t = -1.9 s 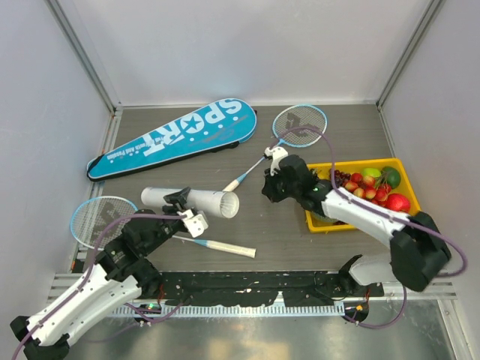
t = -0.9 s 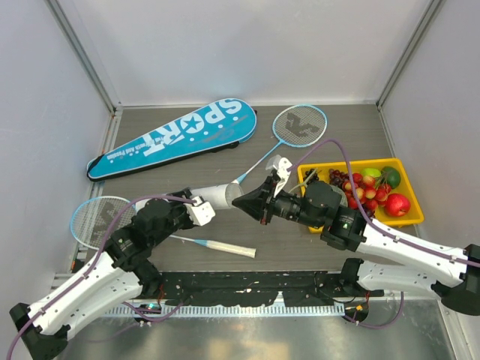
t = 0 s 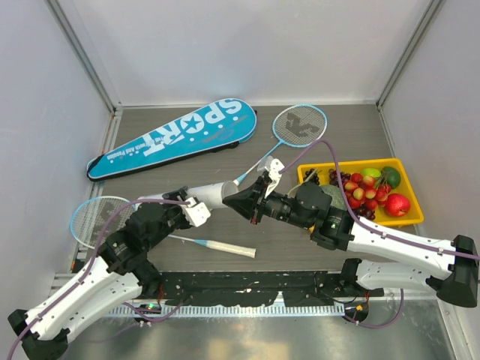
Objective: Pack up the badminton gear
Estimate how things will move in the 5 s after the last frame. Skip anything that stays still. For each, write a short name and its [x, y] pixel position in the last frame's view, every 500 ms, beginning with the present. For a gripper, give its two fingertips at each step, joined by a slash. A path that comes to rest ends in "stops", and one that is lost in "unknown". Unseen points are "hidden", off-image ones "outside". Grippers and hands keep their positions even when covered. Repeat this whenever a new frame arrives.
white shuttlecock tube: [189, 199] [190, 199] [191, 201] [193, 202] [193, 203] [193, 205] [192, 205] [191, 207] [191, 209] [189, 206] [190, 196]
translucent tube lid: [229, 193] [231, 195] [230, 198] [230, 202] [230, 204] [229, 205] [226, 200] [224, 198] [222, 200] [218, 196] [219, 181]
robot's left gripper: [190, 190]/[199, 205] [192, 191]/[201, 206] [193, 191]/[202, 207] [196, 192]/[204, 208] [196, 194]/[204, 210] [196, 195]/[204, 211] [196, 198]/[205, 213] [201, 196]/[210, 212] [209, 193]/[218, 210] [210, 192]/[219, 208] [190, 173]/[203, 188]
robot's right gripper: [224, 198]/[225, 197] [226, 200]/[233, 190] [237, 198]/[254, 178] [227, 209]/[242, 189] [225, 204]/[235, 190] [223, 202]/[230, 192] [218, 199]/[224, 190] [221, 194]/[225, 188] [222, 192]/[224, 187] [221, 192]/[224, 188] [245, 200]/[256, 182]

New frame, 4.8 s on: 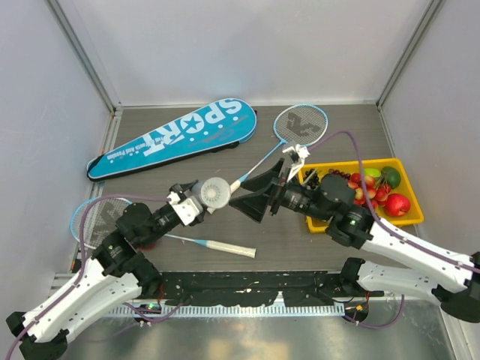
white shuttlecock tube: [187, 204] [195, 179] [214, 161] [252, 181] [262, 188] [260, 191] [255, 192] [256, 194] stops
translucent tube lid: [215, 193] [228, 159] [251, 119] [291, 132] [300, 141] hidden [282, 150] [287, 152] stops
robot's left gripper: [200, 183]/[211, 199] [186, 161]/[199, 175] [211, 149]/[224, 161] [261, 168]/[273, 178] [267, 174]/[280, 181] [267, 178]/[282, 186] [254, 157]/[274, 173] [200, 146]/[215, 163] [182, 150]/[188, 162] [170, 148]/[175, 161] [168, 151]/[169, 162]
robot's right gripper: [230, 200]/[240, 184] [263, 203]/[279, 186] [284, 210]/[303, 196] [295, 213]/[314, 201] [298, 213]/[317, 201] [297, 211]/[318, 199] [296, 210]/[316, 199] [292, 211]/[313, 200] [286, 212]/[307, 201] [285, 206]/[308, 195] [287, 198]/[312, 187]

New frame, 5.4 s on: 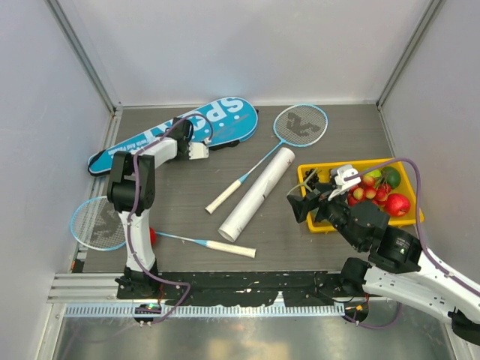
blue racket bag: [174, 137] [177, 141] [181, 145] [194, 149] [194, 155] [191, 163] [191, 175] [190, 173] [173, 168] [161, 162] [159, 166]
red apple: [143, 237] [143, 237] [143, 237] [143, 237] [144, 238] [148, 246] [167, 264] [205, 267] [217, 265] [209, 267] [205, 274]
robot's left gripper: [168, 155]/[168, 155] [168, 136]/[168, 136] [174, 124]/[174, 124] [178, 134]/[178, 134] [181, 150]/[181, 150] [179, 153]/[181, 153] [178, 155]/[188, 163] [183, 164]/[183, 164] [166, 150]/[166, 150] [150, 142]/[150, 142] [148, 158]/[148, 158]
robot's right gripper: [288, 196]/[314, 184] [273, 194]/[297, 187] [231, 167]/[256, 169] [216, 155]/[236, 165] [212, 149]/[223, 155] [216, 153]/[216, 153] [209, 150]/[209, 150] [209, 150]/[210, 150] [209, 152]/[226, 155] [230, 178]/[248, 174] [228, 166]/[246, 172]

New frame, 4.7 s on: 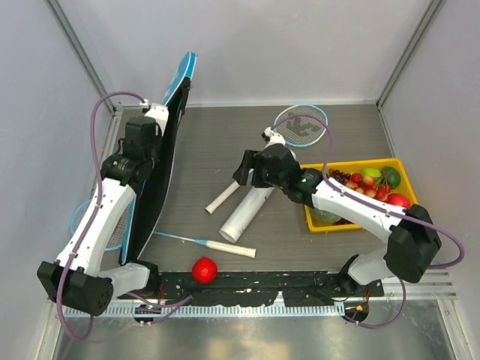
blue racket bag: [157, 160] [156, 162] [153, 155] [158, 157] [161, 158] [162, 159] [165, 161] [168, 164] [172, 166] [175, 168] [179, 168]
blue badminton racket: [267, 158] [267, 158] [267, 158] [267, 158] [264, 155] [260, 149] [263, 150] [262, 157] [260, 165] stops
red apple: [204, 270] [204, 277] stops
robot's left gripper: [145, 146]/[145, 146] [143, 156]/[143, 156] [135, 150]/[135, 150] [141, 151]/[141, 151] [144, 152]/[144, 152] [146, 153]/[146, 153] [152, 151]/[152, 151] [157, 150]/[157, 150] [164, 148]/[164, 148] [165, 146]/[165, 146] [169, 148]/[169, 148]
robot's right gripper: [236, 176]/[254, 177] [225, 164]/[242, 174] [226, 170]/[243, 182] [226, 175]/[241, 188] [227, 178]/[236, 186] [232, 178]/[237, 182] [239, 169]/[245, 173] [262, 183]/[267, 186] [273, 189]/[278, 191] [282, 190]/[287, 192] [282, 192]/[287, 194]

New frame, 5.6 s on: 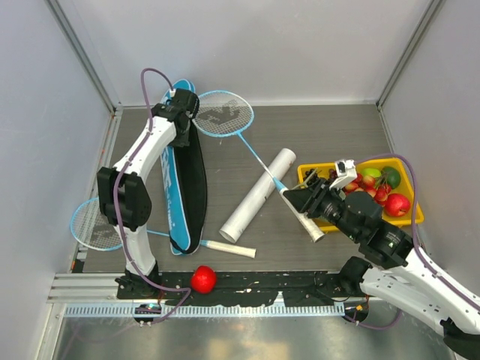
blue racket bag: [184, 168] [185, 169] [184, 171] [182, 170] [180, 167] [184, 168] [191, 169] [198, 171] [198, 175] [187, 168] [170, 152]
blue badminton racket: [260, 164] [256, 172] [243, 176] [231, 180] [221, 182] [216, 183] [203, 169] [199, 171] [197, 180] [187, 171] [172, 157]
robot's left gripper: [174, 146]/[174, 146] [176, 146]/[176, 146] [178, 147]/[178, 147] [176, 145]/[176, 145] [176, 142]/[176, 142] [179, 144]/[179, 144] [185, 144]/[185, 144] [186, 148]/[186, 148] [181, 148]/[181, 148] [167, 144]/[167, 144] [146, 125]/[146, 125]
robot's right gripper: [285, 192]/[290, 192] [279, 199]/[284, 199] [259, 205]/[265, 204] [248, 210]/[254, 208] [236, 217]/[242, 214] [237, 217]/[243, 214] [214, 189]/[219, 187] [204, 172]/[204, 172] [201, 175]/[213, 172] [224, 204]/[234, 196] [223, 225]/[230, 213]

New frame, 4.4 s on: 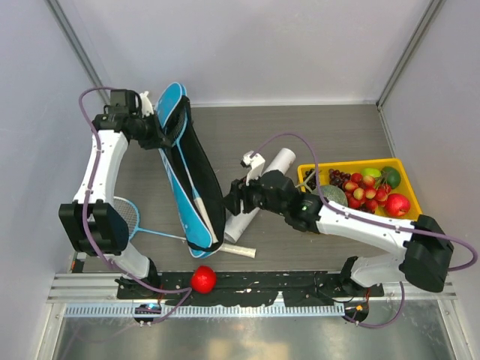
blue racket bag: [190, 170] [173, 154] [153, 141] [130, 137] [125, 138] [130, 149] [127, 149] [126, 149] [126, 150] [140, 150] [161, 180]
blue badminton racket: [189, 173] [174, 158] [157, 148] [138, 146] [130, 147] [133, 157] [129, 156] [128, 157] [128, 158] [143, 160] [159, 184]
blue badminton racket: [163, 232] [163, 232] [163, 232] [163, 232] [163, 232] [163, 232] [163, 232] [163, 232] [165, 224] [186, 201] [218, 183]
robot's left gripper: [170, 144]/[170, 144] [151, 129]/[151, 129] [130, 118]/[131, 118] [115, 118]/[116, 118] [99, 120]/[99, 120] [100, 126]/[100, 126] [97, 125]/[97, 125] [95, 126]/[95, 126] [96, 125]/[96, 125] [110, 125]/[110, 124] [135, 149]/[136, 149]
robot's right gripper: [222, 200]/[233, 192] [226, 221]/[234, 210] [212, 238]/[216, 225] [202, 244]/[205, 230] [199, 245]/[202, 231] [201, 247]/[203, 233] [198, 245]/[200, 233] [198, 243]/[199, 238] [193, 232]/[194, 228] [207, 212]/[209, 208] [228, 195]/[231, 192]

